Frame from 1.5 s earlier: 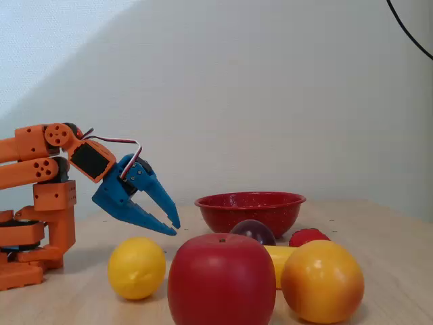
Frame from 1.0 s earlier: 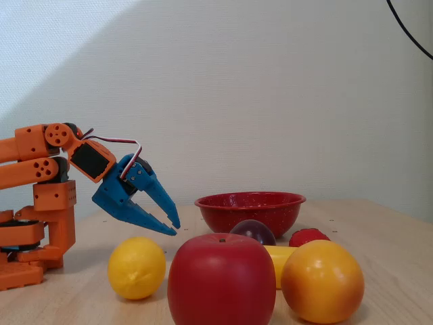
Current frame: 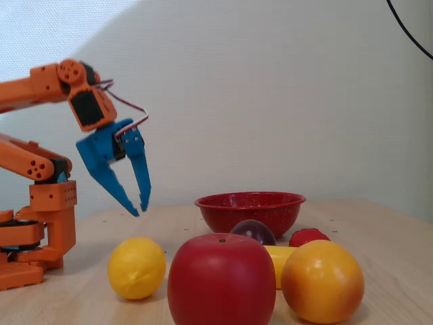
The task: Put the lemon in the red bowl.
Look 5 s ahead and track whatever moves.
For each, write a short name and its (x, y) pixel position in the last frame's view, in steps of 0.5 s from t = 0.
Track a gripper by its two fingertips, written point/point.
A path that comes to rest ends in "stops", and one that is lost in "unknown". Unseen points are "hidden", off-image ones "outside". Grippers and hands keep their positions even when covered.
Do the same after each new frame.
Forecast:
blue gripper: (137, 216)/(144, 211) (110, 211)/(160, 198) (83, 205)/(176, 186) (79, 223)/(183, 195) (74, 242)/(190, 205) (78, 257)/(199, 217) (86, 269)/(210, 230) (94, 280)/(220, 241) (98, 284)/(221, 242) (101, 286)/(221, 245) (100, 286)/(218, 247)

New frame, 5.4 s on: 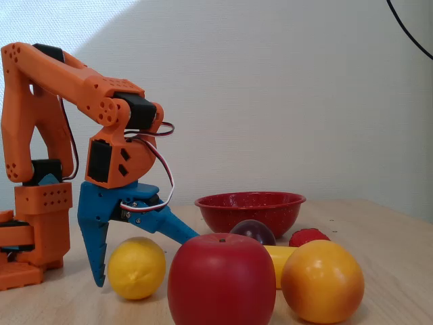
yellow lemon: (137, 268) (137, 268) (137, 268) (129, 267) (127, 265) (126, 239) (172, 168) (220, 117) (240, 121) (238, 170) (240, 193)
blue gripper: (100, 286)/(212, 255) (99, 286)/(199, 269) (99, 286)/(181, 285) (100, 286)/(168, 292) (100, 278)/(163, 286) (100, 251)/(160, 261) (149, 187)/(208, 181) (207, 140)/(251, 114) (235, 144)/(263, 112) (229, 189)/(259, 166) (228, 211)/(261, 192)

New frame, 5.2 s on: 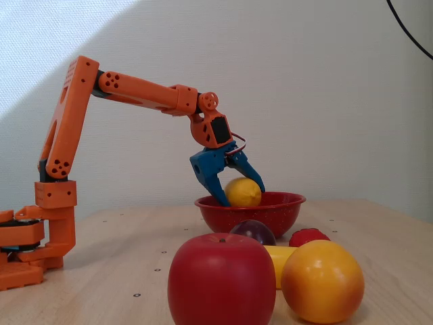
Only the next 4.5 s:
yellow lemon: (243, 194) (254, 210) (253, 212) (256, 212) (261, 212) (265, 211) stops
blue gripper: (231, 211)/(264, 192) (240, 189)/(257, 175) (225, 173)/(230, 167) (196, 193)/(202, 188) (170, 233)/(175, 227) (182, 226)/(185, 219) (180, 231)/(183, 224) (175, 237)/(178, 230) stops

